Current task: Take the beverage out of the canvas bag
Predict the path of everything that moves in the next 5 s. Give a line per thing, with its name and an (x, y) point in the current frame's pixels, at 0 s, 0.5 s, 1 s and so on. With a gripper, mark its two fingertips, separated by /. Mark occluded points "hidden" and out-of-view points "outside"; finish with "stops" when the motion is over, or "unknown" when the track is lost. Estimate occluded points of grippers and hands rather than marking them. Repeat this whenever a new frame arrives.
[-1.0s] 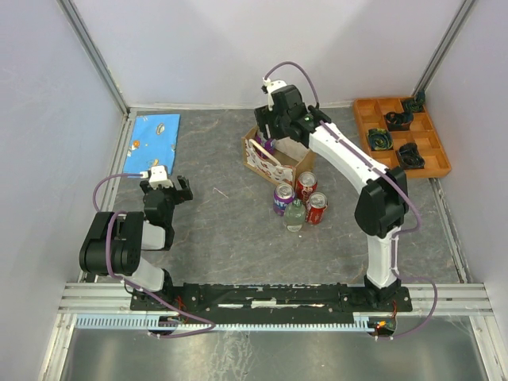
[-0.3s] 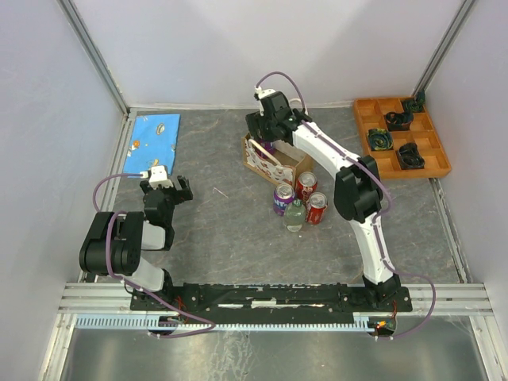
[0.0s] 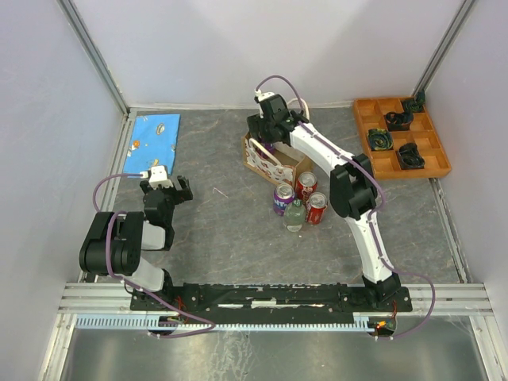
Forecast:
purple soda can: (268, 146) (268, 146) (271, 132) (264, 132) (262, 164) (262, 199) (266, 209) stops
robot's right gripper: (255, 142)/(276, 136) (258, 143)/(275, 137) (260, 130)/(278, 124) (266, 123)/(286, 111) (250, 171)/(267, 156) (255, 199)/(270, 185) (259, 213)/(273, 199) (255, 215)/(269, 201) (253, 216)/(272, 197) (247, 183)/(271, 164) (328, 130)/(361, 128)

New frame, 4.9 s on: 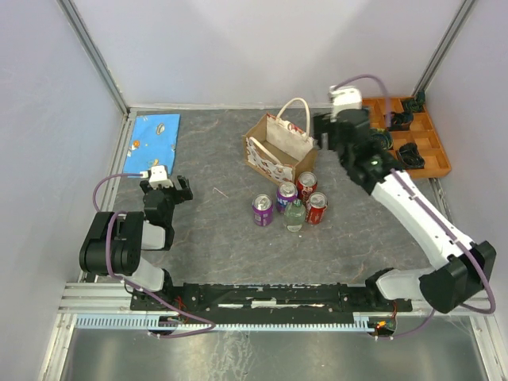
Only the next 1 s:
robot's right gripper: (319, 132)/(351, 128) (389, 151)/(417, 164) (393, 166)/(419, 182)

